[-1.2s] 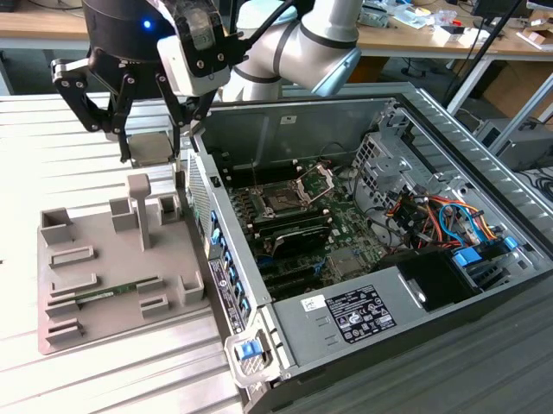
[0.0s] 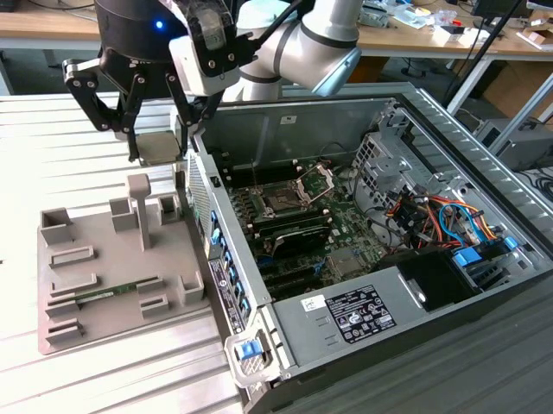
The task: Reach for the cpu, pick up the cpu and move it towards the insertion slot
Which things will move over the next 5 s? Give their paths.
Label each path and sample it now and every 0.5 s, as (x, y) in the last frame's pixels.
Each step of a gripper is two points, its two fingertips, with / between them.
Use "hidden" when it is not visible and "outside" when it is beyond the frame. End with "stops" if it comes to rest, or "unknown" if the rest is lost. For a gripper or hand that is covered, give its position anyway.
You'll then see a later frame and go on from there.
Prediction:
square silver CPU: (158, 148) (163, 147) (169, 147) (174, 146) (180, 146) (183, 145) (186, 145) (189, 145) (192, 144) (195, 144) (198, 143)
gripper: (179, 147)/(137, 152) (182, 146)/(140, 152) (185, 146)/(143, 152) (194, 145)/(154, 151) (199, 145)/(158, 150) (202, 144)/(162, 150) (205, 144)/(165, 150) (209, 144)/(170, 149) (212, 144)/(172, 149) (215, 143)/(176, 149) (217, 143)/(178, 148)

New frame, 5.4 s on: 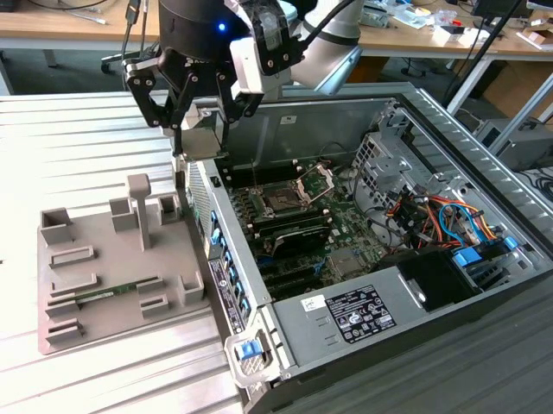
square silver CPU: (200, 143) (204, 143) (207, 143) (209, 143) (212, 142) (214, 142) (216, 142) (219, 142) (221, 142) stops
gripper: (218, 143)/(179, 148) (220, 143)/(182, 148) (223, 142)/(185, 148) (226, 142)/(188, 147) (228, 142)/(190, 147) (231, 142)/(193, 147) (235, 141)/(197, 146) (236, 141)/(199, 146) (237, 141)/(201, 146) stops

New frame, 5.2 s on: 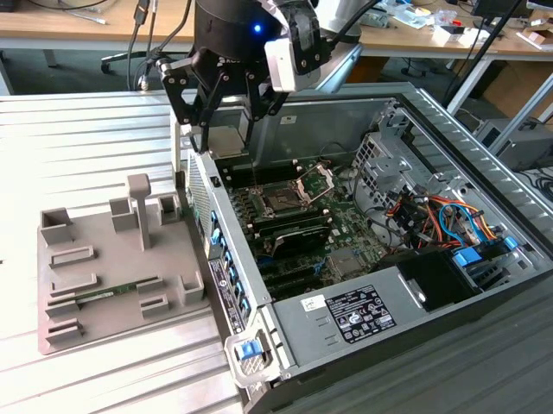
square silver CPU: (226, 141) (228, 141) (231, 141) (233, 141) (236, 140) (239, 140) (241, 140) (244, 140) (246, 140) (248, 140) (251, 139)
gripper: (241, 141)/(204, 146) (243, 141)/(207, 146) (246, 140)/(210, 145) (248, 140)/(212, 145) (251, 140)/(215, 145) (253, 140)/(218, 145) (256, 139)/(220, 144) (258, 139)/(223, 144) (260, 139)/(225, 144) (262, 139)/(228, 144) (265, 138)/(231, 143)

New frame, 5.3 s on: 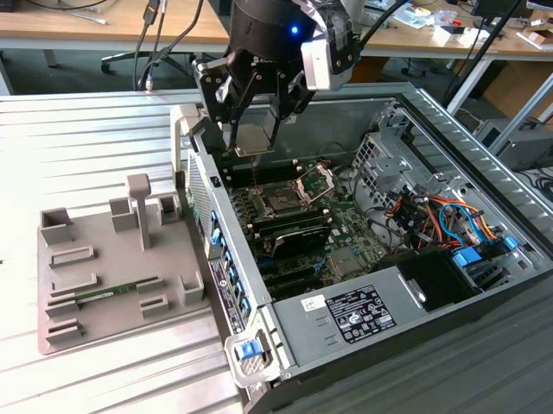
square silver CPU: (252, 139) (255, 139) (257, 139) (260, 138) (263, 138) (266, 138) (270, 138) (273, 137) (276, 137) (278, 137) (281, 136)
gripper: (266, 138)/(232, 143) (269, 138)/(235, 143) (271, 138)/(237, 143) (274, 138)/(240, 142) (276, 137)/(243, 142) (280, 137)/(247, 142) (283, 137)/(250, 141) (285, 137)/(252, 141) (288, 136)/(256, 141) (291, 136)/(259, 141) (294, 136)/(262, 140)

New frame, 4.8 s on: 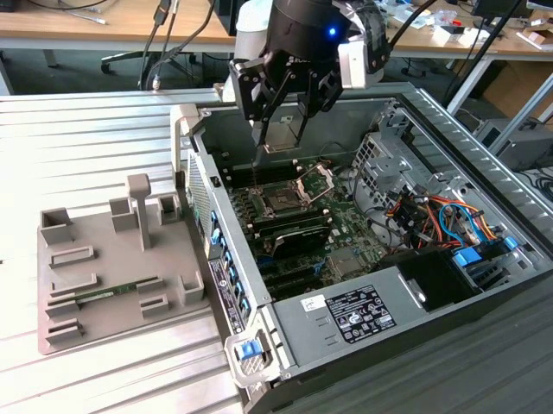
square silver CPU: (280, 136) (283, 136) (286, 136) (289, 135) (292, 135) (294, 135) (297, 135) (300, 135) (303, 134) (307, 134) (309, 134)
gripper: (293, 136)/(261, 140) (296, 135)/(265, 140) (299, 135)/(267, 140) (301, 135)/(270, 139) (304, 135)/(273, 139) (306, 135)/(275, 139) (308, 134)/(277, 139) (311, 134)/(281, 138) (314, 134)/(284, 138) (317, 134)/(287, 138) (320, 133)/(290, 137)

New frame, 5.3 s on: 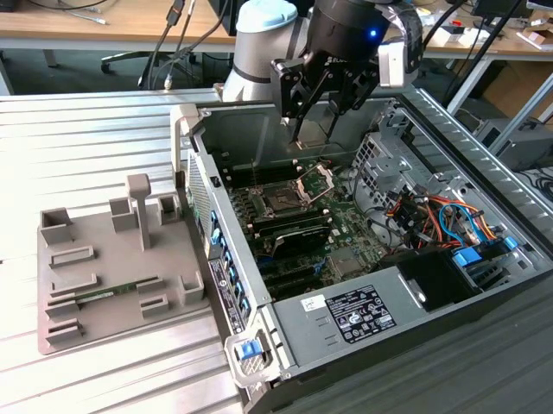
square silver CPU: (311, 134) (313, 134) (315, 133) (318, 133) (321, 133) (323, 133) (325, 132) (327, 132) (329, 132) stops
gripper: (321, 133)/(292, 137) (324, 133)/(294, 137) (325, 133)/(296, 137) (327, 133)/(298, 137) (330, 132)/(301, 136) (332, 132)/(304, 136) (334, 132)/(306, 136) (336, 132)/(308, 136) (338, 132)/(310, 136) (340, 131)/(312, 135) (342, 131)/(314, 135)

